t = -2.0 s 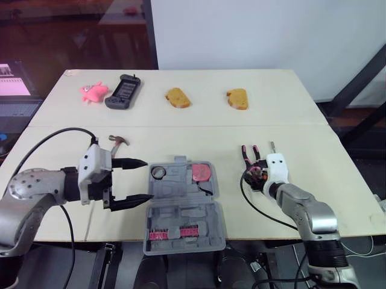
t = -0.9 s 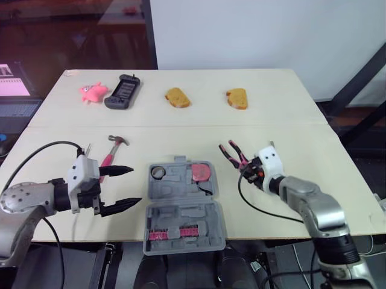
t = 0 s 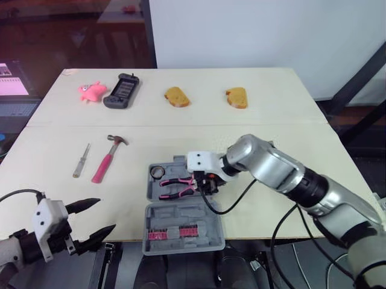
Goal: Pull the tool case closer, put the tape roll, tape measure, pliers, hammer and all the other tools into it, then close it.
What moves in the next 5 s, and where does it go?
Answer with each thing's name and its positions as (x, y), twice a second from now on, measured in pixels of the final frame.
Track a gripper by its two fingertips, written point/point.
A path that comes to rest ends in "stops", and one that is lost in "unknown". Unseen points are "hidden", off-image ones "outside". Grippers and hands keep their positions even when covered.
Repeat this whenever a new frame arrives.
pink and black pliers: (185, 187) (177, 186) (175, 188) (175, 188) (176, 188) (177, 188) stops
left gripper: (101, 199)/(116, 225) (101, 198)/(116, 224) (100, 199)/(116, 225) (106, 197)/(121, 222) (111, 195)/(125, 220) (113, 193)/(127, 218) (111, 194)/(125, 219) (106, 192)/(119, 214) (119, 196)/(127, 211) (136, 202)/(139, 207) (148, 203)/(149, 205)
right gripper: (196, 184)/(197, 189) (188, 182)/(189, 188) (185, 185)/(186, 190) (181, 178)/(182, 184) (178, 170)/(177, 178) (177, 175)/(178, 179) (176, 179)/(177, 182) (190, 164)/(190, 167) (203, 175)/(204, 177) (216, 193)/(216, 195) (218, 200)/(218, 201)

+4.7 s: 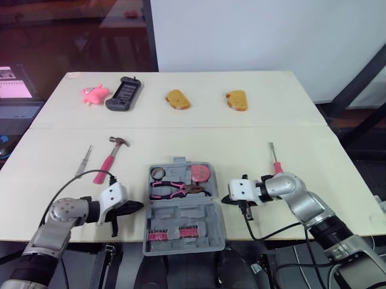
grey tool case: (183, 208) (185, 207) (184, 197) (183, 189) (184, 187) (185, 187) stops
pink and black pliers: (178, 190) (180, 189) (180, 180) (180, 174) (181, 172) (182, 172) stops
black tape roll: (157, 173) (160, 173) (162, 164) (163, 157) (164, 156) (165, 156) stops
pink tape measure: (200, 173) (203, 173) (203, 167) (203, 161) (203, 159) (204, 159) stops
clear tester screwdriver: (84, 163) (86, 161) (87, 161) (88, 160) (89, 160) (90, 159) stops
pink-handled hammer: (111, 159) (113, 158) (114, 158) (115, 157) (116, 157) stops
left gripper: (143, 204)/(144, 206) (152, 202)/(152, 204) (155, 189)/(155, 191) (155, 181)/(155, 183) (156, 180)/(156, 182) (157, 180)/(157, 182) (159, 179)/(159, 181) (160, 179)/(160, 181) (161, 179)/(161, 181) (92, 173)/(108, 188) (48, 189)/(73, 200)
right gripper: (221, 200)/(221, 202) (216, 199)/(216, 201) (211, 191)/(211, 193) (209, 184)/(209, 186) (210, 183)/(210, 184) (212, 182)/(212, 184) (213, 181)/(213, 183) (216, 182)/(216, 184) (218, 182)/(218, 184) (275, 163)/(263, 181) (312, 167)/(295, 185)

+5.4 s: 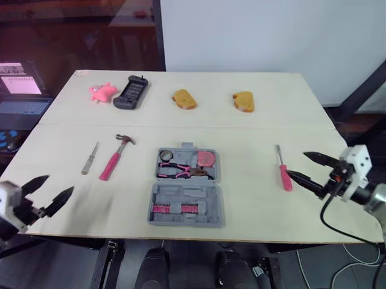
clear tester screwdriver: (90, 159) (91, 158) (90, 158) (88, 157) (87, 157) (86, 157) (86, 157) (85, 156) (83, 154) (103, 169) (122, 184)
left gripper: (49, 175)/(74, 186) (120, 151)/(130, 176) (168, 139)/(166, 169) (116, 157)/(128, 176) (64, 174)/(89, 182) (53, 157)/(80, 161) (78, 149)/(96, 153) (85, 153)/(90, 154) (82, 151)/(88, 153) (98, 166)/(110, 170) (115, 182)/(133, 187)
right gripper: (303, 153)/(285, 170) (262, 152)/(246, 174) (297, 167)/(271, 185) (267, 154)/(252, 176) (236, 141)/(233, 167) (223, 138)/(220, 167) (224, 133)/(219, 161) (228, 129)/(221, 157) (229, 129)/(221, 157) (225, 133)/(219, 160) (222, 136)/(217, 163)

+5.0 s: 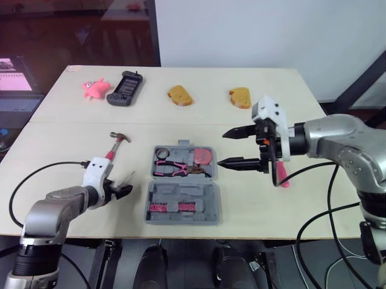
clear tester screwdriver: (122, 184) (123, 184) (123, 184) (126, 178) (135, 164) (144, 156) (158, 170) (171, 182) (172, 179) (174, 181) (178, 184)
left gripper: (115, 182)/(133, 187) (116, 183)/(135, 191) (118, 185)/(134, 192) (125, 181)/(132, 184) (135, 165)/(139, 168) (146, 155)/(147, 158) (157, 170)/(158, 173) (168, 182)/(169, 185) (171, 179)/(171, 182) (172, 181)/(173, 184) (173, 182)/(174, 187)
right gripper: (222, 136)/(217, 163) (220, 136)/(217, 164) (220, 137)/(216, 165) (221, 139)/(216, 166) (223, 141)/(216, 168) (226, 145)/(217, 171) (234, 154)/(224, 181) (240, 165)/(227, 191) (240, 166)/(227, 192) (236, 172)/(224, 199) (239, 180)/(230, 206)

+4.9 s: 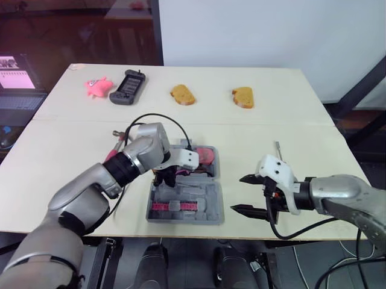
grey tool case: (185, 184) (186, 183) (186, 182) (186, 177) (185, 172) (185, 170) (185, 168) stops
pink and black pliers: (183, 169) (184, 168) (185, 167) (184, 163) (184, 158) (184, 156) (185, 154) stops
pink tape measure: (205, 156) (206, 155) (207, 155) (207, 152) (206, 149) (207, 148) (208, 146) stops
clear tester screwdriver: (177, 184) (179, 184) (182, 184) (181, 179) (179, 174) (179, 172) (179, 170) (178, 168) stops
left gripper: (173, 182)/(173, 187) (176, 182)/(177, 187) (180, 182)/(180, 186) (177, 177)/(178, 181) (175, 172)/(176, 177) (175, 170)/(176, 174) (177, 166)/(176, 177) (178, 156)/(175, 173) (179, 155)/(176, 167) (179, 160)/(179, 163) (176, 152)/(176, 155)
right gripper: (239, 180)/(230, 207) (238, 178)/(229, 204) (237, 178)/(229, 204) (236, 179)/(227, 204) (235, 179)/(226, 205) (234, 180)/(225, 205) (234, 179)/(225, 204) (233, 179)/(224, 205) (230, 177)/(223, 203) (230, 173)/(222, 199) (235, 170)/(227, 197)

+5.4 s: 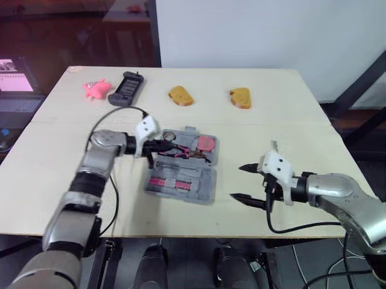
pink-handled hammer: hidden (116, 153) (115, 154) (113, 156) (115, 155) (114, 155) (113, 155) (114, 155) (118, 151) (129, 157) (140, 164)
left gripper: (174, 144)/(174, 148) (90, 153)/(106, 169) (34, 183)/(59, 190) (47, 175)/(73, 183) (65, 161)/(93, 167) (75, 136)/(101, 144) (107, 143)/(128, 148) (113, 146)/(130, 149) (119, 143)/(125, 143) (136, 153)/(139, 155) (152, 163)/(153, 167)
right gripper: (238, 168)/(230, 194) (290, 168)/(274, 188) (329, 175)/(307, 188) (298, 160)/(280, 176) (239, 144)/(230, 169) (224, 137)/(215, 162) (224, 133)/(212, 158) (226, 133)/(214, 158) (227, 131)/(215, 157) (233, 139)/(221, 165) (239, 147)/(227, 174)

